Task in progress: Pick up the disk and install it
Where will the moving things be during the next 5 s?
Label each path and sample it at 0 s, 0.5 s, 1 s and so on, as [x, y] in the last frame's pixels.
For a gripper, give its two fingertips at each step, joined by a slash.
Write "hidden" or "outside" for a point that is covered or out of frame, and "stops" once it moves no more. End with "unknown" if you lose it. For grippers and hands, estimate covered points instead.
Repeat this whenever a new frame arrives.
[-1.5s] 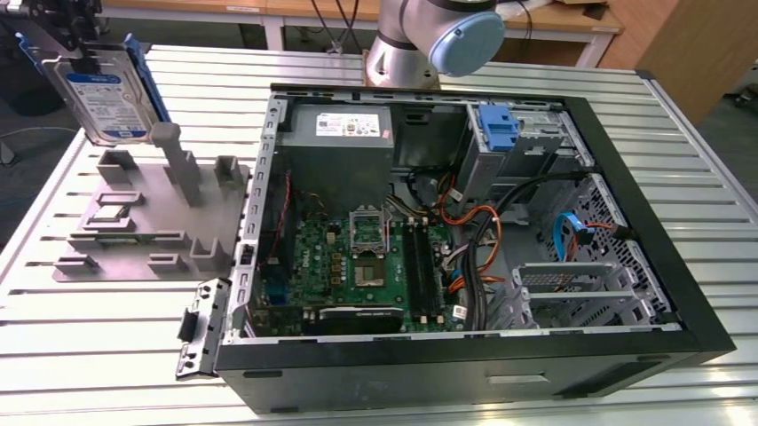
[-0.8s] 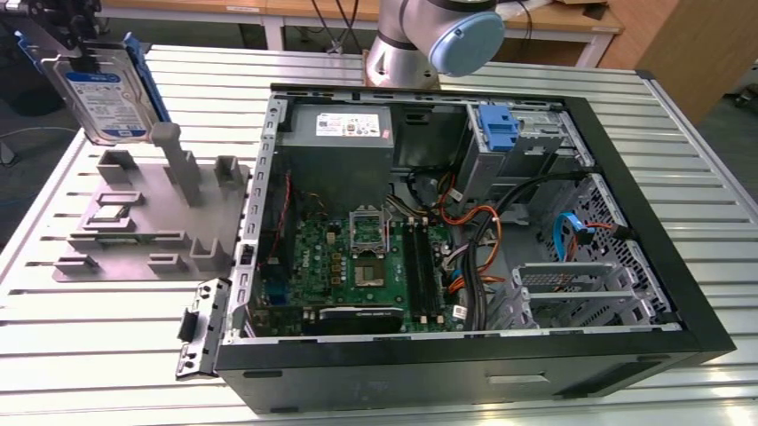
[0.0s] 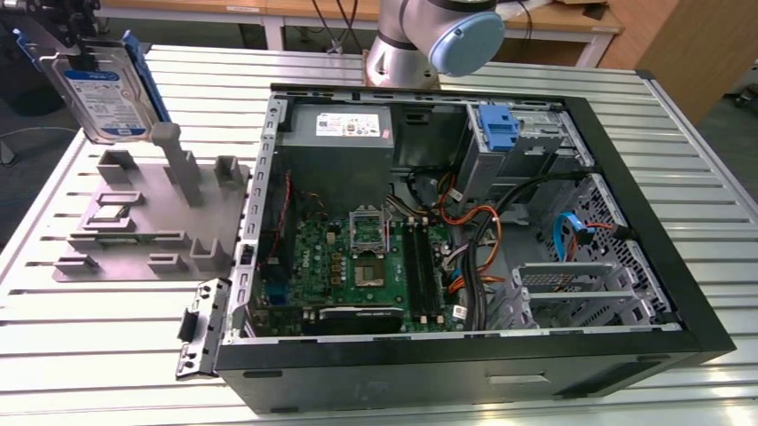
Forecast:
gripper: [96, 58]/[87, 70] [95, 56]/[86, 68] [94, 54]/[85, 66] [93, 53]/[85, 66] [93, 53]/[84, 65] [93, 52]/[84, 64] [92, 51]/[83, 64] [91, 49]/[82, 61] stops

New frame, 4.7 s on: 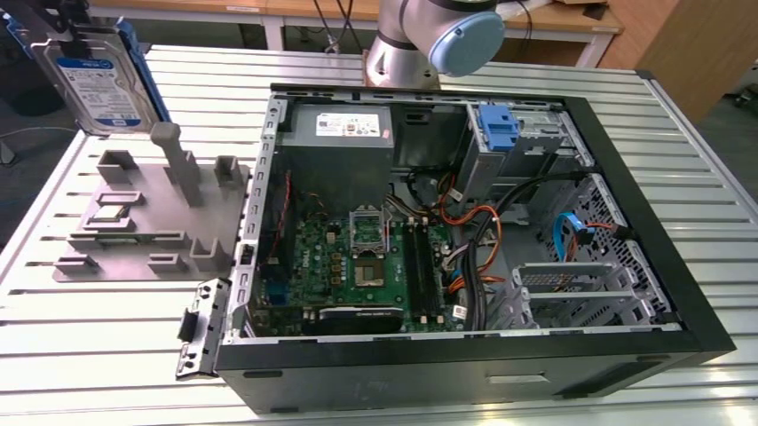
hard disk in blue caddy: [98, 80] [97, 78] [96, 76] [95, 74] [94, 71] [92, 68] [90, 63] [88, 58] [86, 51] [83, 45] [81, 39]
gripper: [89, 45]/[80, 57] [88, 43]/[78, 55] [87, 42]/[78, 54] [86, 40]/[77, 52] [84, 36]/[75, 48] [81, 31]/[72, 43] [78, 25]/[68, 38] [75, 19]/[64, 31] [70, 10]/[60, 23] [66, 3]/[55, 15] outside/[51, 7]

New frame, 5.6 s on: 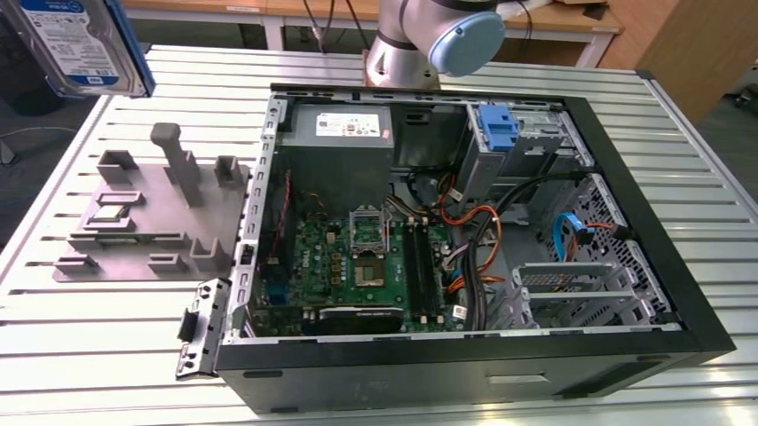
hard disk in blue caddy: [77, 31] [75, 25] [72, 19] [71, 16] [70, 14] [71, 14] [72, 14] [74, 15] [75, 15] stops

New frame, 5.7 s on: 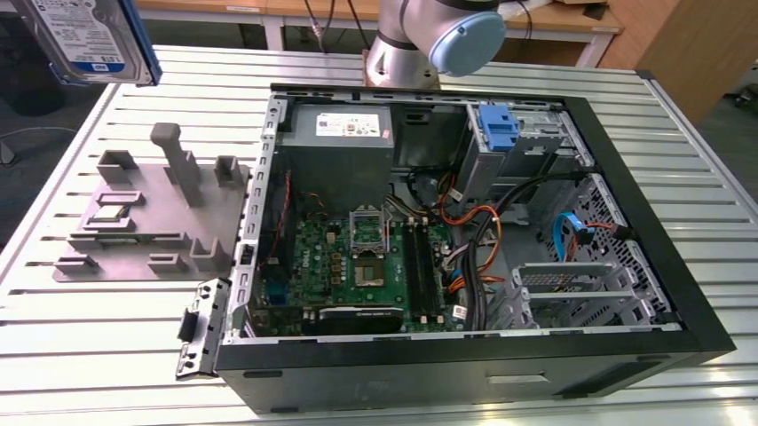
hard disk in blue caddy: [83, 15] [86, 15] [89, 15] [92, 15] [95, 15] stops

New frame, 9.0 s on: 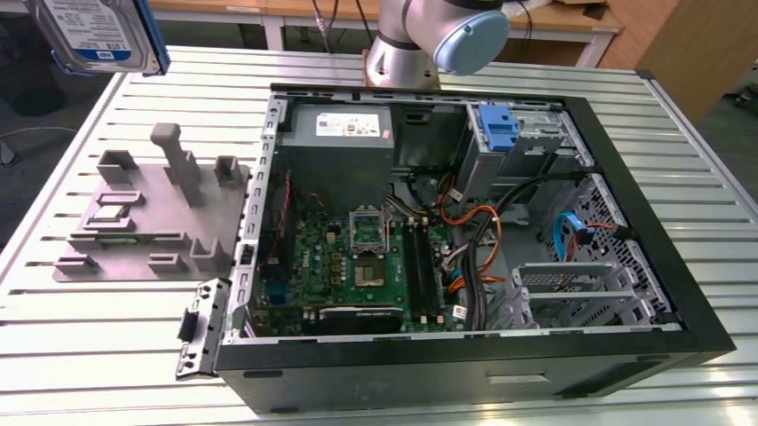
hard disk in blue caddy: [90, 2] [91, 2] [93, 2] [95, 2] [101, 2] [107, 3] [115, 4] [122, 4] stops

